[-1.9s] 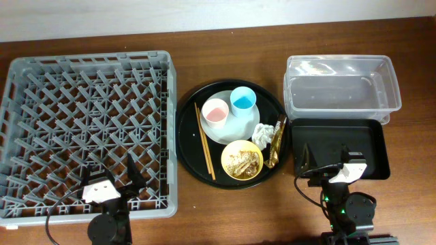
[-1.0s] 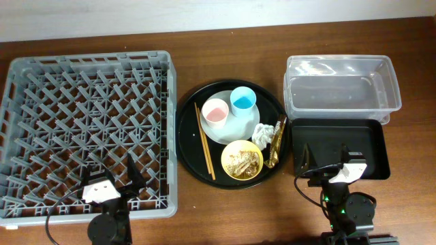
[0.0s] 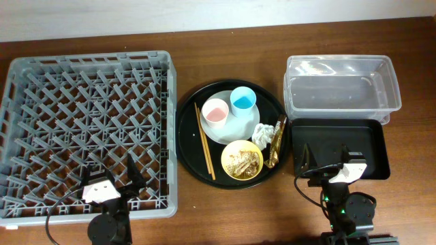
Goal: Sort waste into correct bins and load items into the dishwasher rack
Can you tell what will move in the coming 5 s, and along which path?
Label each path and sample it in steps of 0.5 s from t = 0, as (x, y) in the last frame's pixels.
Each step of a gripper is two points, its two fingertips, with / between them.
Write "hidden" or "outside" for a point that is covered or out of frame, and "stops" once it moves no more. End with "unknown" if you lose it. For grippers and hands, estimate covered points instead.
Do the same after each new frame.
left gripper: (89, 159)/(129, 154) (89, 159)/(129, 154) (89, 159)/(129, 154) (85, 158)/(129, 153) (117, 133)/(145, 134) (157, 109)/(166, 121) (172, 111)/(185, 130) (187, 116)/(210, 133) (196, 120)/(219, 136) stops

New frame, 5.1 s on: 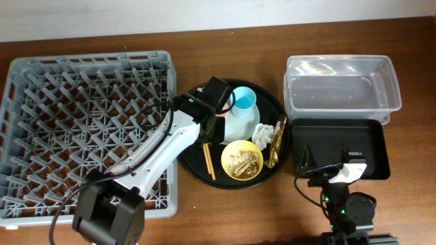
left gripper: (199, 122)/(221, 137) (199, 122)/(222, 137) (199, 120)/(223, 135) (202, 109)/(225, 122) (204, 97)/(228, 107) (210, 111)/(236, 125) (210, 111)/(236, 125) (205, 113)/(232, 125) (191, 122)/(217, 129) (200, 134)/(226, 141) (200, 142)/(225, 148)

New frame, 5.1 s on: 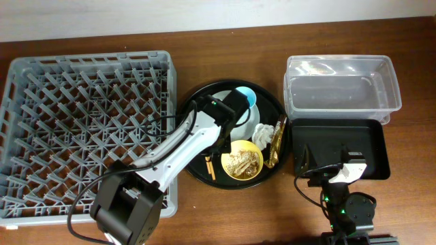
wooden chopstick: (202, 138) (202, 138) (202, 138) (202, 138) (202, 138) (199, 136) (191, 123) (163, 114) (146, 111) (143, 118) (148, 130)
left gripper: (199, 143)/(224, 149) (196, 142)/(219, 147) (197, 143)/(217, 147) (197, 143)/(215, 147) (197, 143)/(210, 146) (198, 141)/(203, 142) (189, 132)/(194, 132) (161, 124)/(166, 124) (144, 121)/(149, 121) (142, 127)/(146, 127) (138, 130)/(153, 131)

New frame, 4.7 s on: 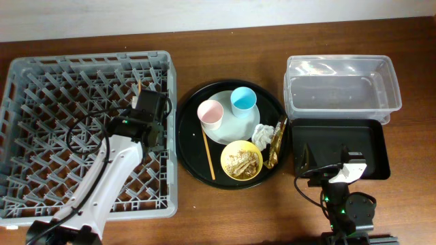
wooden chopstick: (143, 122) (151, 135) (151, 134) (151, 133) (151, 133) (151, 133) (151, 133) (151, 133) (151, 133) (151, 133) hidden
wooden chopstick: (206, 144) (206, 144) (206, 144) (206, 144) (206, 143) (201, 142) (197, 142) (197, 142) (198, 142) (182, 121) (155, 118)
pink cup: (211, 114) (211, 114) (211, 114) (211, 114) (210, 114) (210, 113) (223, 127) stops
left gripper: (142, 130)/(146, 130) (136, 129)/(157, 131) (167, 138)/(190, 140) (192, 145)/(215, 148) (197, 146)/(215, 149) (197, 146)/(214, 149) (193, 144)/(213, 148) (191, 145)/(212, 149) (194, 148)/(205, 150) (181, 134)/(185, 134) (154, 129)/(159, 129)

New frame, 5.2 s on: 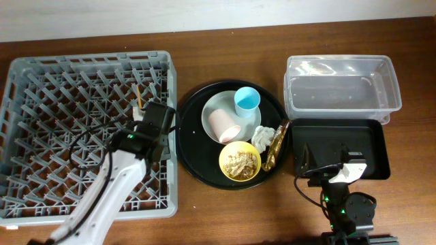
crumpled white napkin: (262, 138) (262, 138) (262, 138) (262, 138) (262, 138) (262, 138) (262, 138) hidden (315, 92) stops
left gripper: (144, 132)/(149, 132) (140, 131)/(148, 132) (138, 126)/(160, 130) (136, 117)/(166, 122) stops
right gripper: (306, 144)/(345, 144) (306, 144)/(345, 145) (307, 145)/(341, 142) (317, 142)/(328, 122) (280, 142)/(297, 129) (260, 140)/(278, 131) (266, 131)/(281, 125) (293, 107)/(303, 102) (303, 95)/(317, 87) (289, 111)/(308, 101) (267, 139)/(289, 131)

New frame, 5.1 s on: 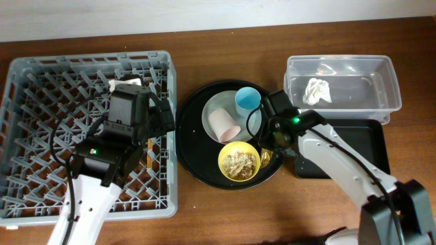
gold foil wrapper: (270, 143) (270, 143) (270, 143) (271, 143) (271, 143) (291, 127) (316, 107) (332, 95) (333, 97) (334, 99) (335, 100)
right gripper: (263, 144)/(285, 137) (261, 143)/(281, 139) (261, 143)/(280, 140) (264, 143)/(277, 141) (267, 142)/(274, 141) (290, 121)/(299, 125) (318, 95)/(330, 103) (320, 93)/(334, 101) (282, 128)/(298, 128) (245, 164)/(263, 154) (222, 185)/(241, 170)

